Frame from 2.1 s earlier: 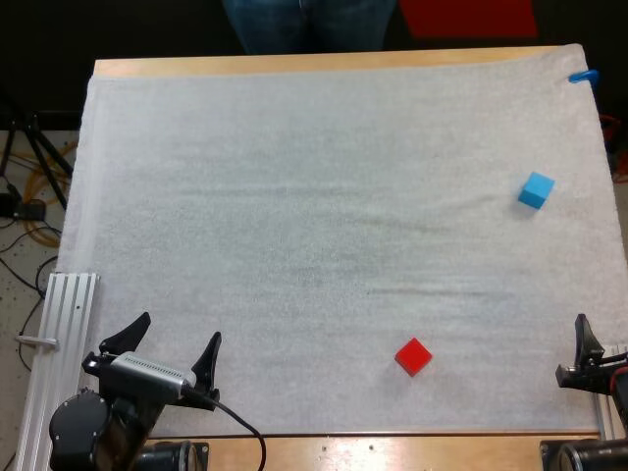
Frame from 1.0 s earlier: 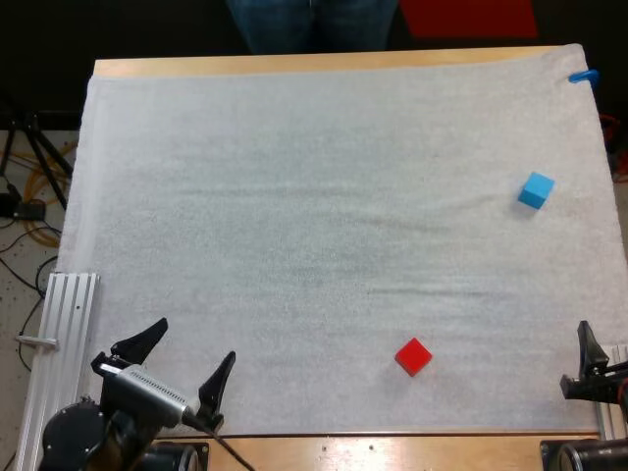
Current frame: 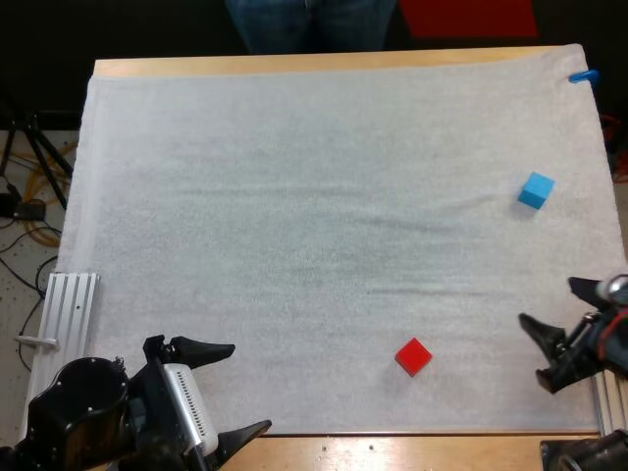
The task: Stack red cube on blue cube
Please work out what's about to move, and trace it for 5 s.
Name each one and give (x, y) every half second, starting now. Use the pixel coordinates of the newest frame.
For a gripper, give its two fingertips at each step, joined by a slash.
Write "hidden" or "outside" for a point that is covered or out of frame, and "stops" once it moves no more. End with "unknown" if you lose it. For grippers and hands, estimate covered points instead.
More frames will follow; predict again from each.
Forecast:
red cube: (413, 357) (413, 357) (413, 357) (413, 357) (413, 357) (413, 357) (413, 357) (421, 342) (430, 307) (493, 233) (524, 180)
robot's right gripper: (562, 317)/(536, 284) (478, 336)/(435, 316) (449, 348)/(408, 323) (433, 352)/(394, 328) (437, 369)/(400, 347) (431, 368)/(406, 353) (430, 367)/(407, 353) (431, 351)/(407, 336) (437, 305)/(414, 285) (501, 241)/(483, 218) (530, 196)/(517, 172)

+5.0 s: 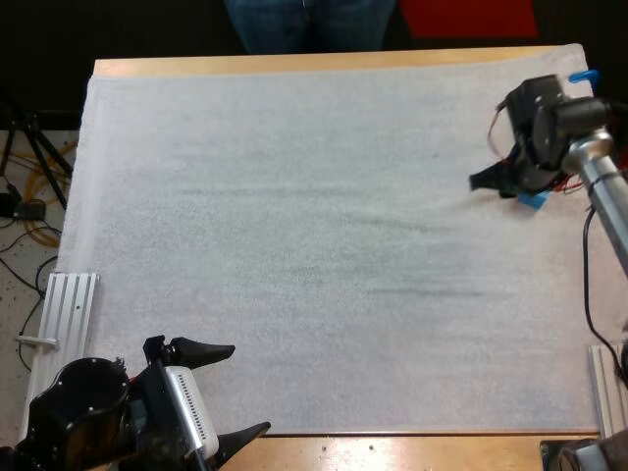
red cube: (524, 180) (540, 171) stops
robot's left gripper: (235, 412)/(253, 363) (235, 412)/(253, 363) (235, 413)/(253, 363) (235, 413)/(253, 363) (235, 413)/(253, 363) (235, 413)/(253, 363) (240, 379)/(251, 329) (231, 287)/(226, 230) (174, 259)/(148, 202) (186, 305)/(168, 254) (177, 389)/(158, 363)
robot's right gripper: (530, 196)/(517, 172) (555, 193)/(545, 169) (549, 192)/(540, 169) (548, 192)/(539, 169) (549, 194)/(537, 163) (556, 179)/(545, 144) (549, 155)/(535, 115) (582, 128)/(576, 83) (613, 184)/(609, 139) outside outside

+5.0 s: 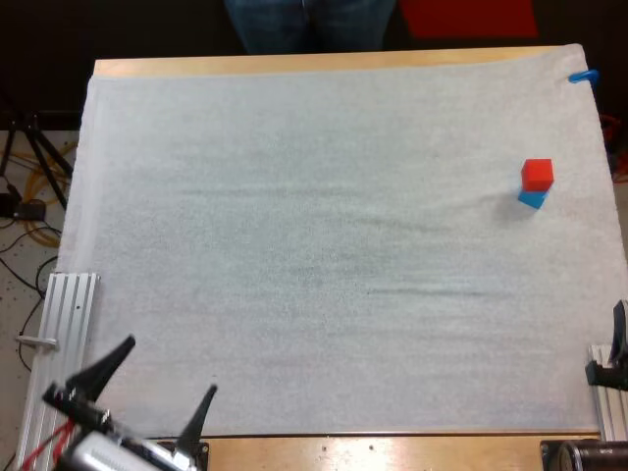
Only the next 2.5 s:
robot's left gripper: (177, 389)/(158, 363) (184, 422)/(172, 385) (196, 378)/(185, 341) (207, 372)/(197, 330) stops
robot's right gripper: outside outside (616, 332)/(620, 305) (605, 338)/(608, 309) stops

